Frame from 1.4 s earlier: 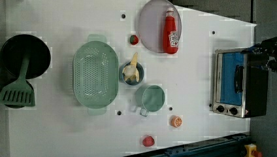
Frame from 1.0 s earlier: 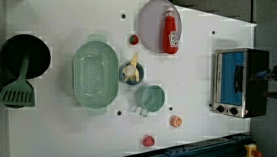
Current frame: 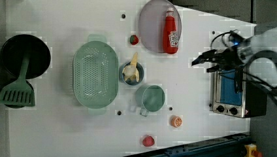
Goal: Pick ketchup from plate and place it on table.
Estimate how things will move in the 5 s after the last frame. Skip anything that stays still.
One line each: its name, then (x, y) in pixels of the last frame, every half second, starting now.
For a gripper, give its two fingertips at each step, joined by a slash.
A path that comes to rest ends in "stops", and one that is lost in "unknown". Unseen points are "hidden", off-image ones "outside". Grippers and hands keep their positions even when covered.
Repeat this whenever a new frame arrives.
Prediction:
red ketchup bottle: (171, 32) (171, 32) (171, 32) (171, 32) (171, 31) (173, 30) (178, 29) (214, 23) (243, 30) (225, 54) (199, 69)
robot gripper: (192, 64)/(207, 71) (183, 51)/(197, 55) (173, 43)/(187, 46) (161, 46)/(175, 48) (160, 46)/(171, 47) (163, 46)/(173, 46) (168, 44)/(177, 45) (200, 39)/(211, 40) (226, 45)/(238, 47) (210, 66)/(221, 68) (190, 77)/(201, 80)

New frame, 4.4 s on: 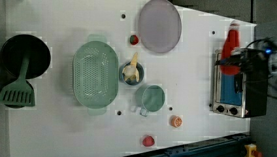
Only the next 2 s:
red ketchup bottle: (231, 50) (201, 68) (194, 70) (188, 72) (182, 74)
robot gripper: (216, 63)/(227, 65) (189, 79)/(199, 81) (197, 70)/(209, 75) (206, 60)/(218, 70) (215, 51)/(228, 64)

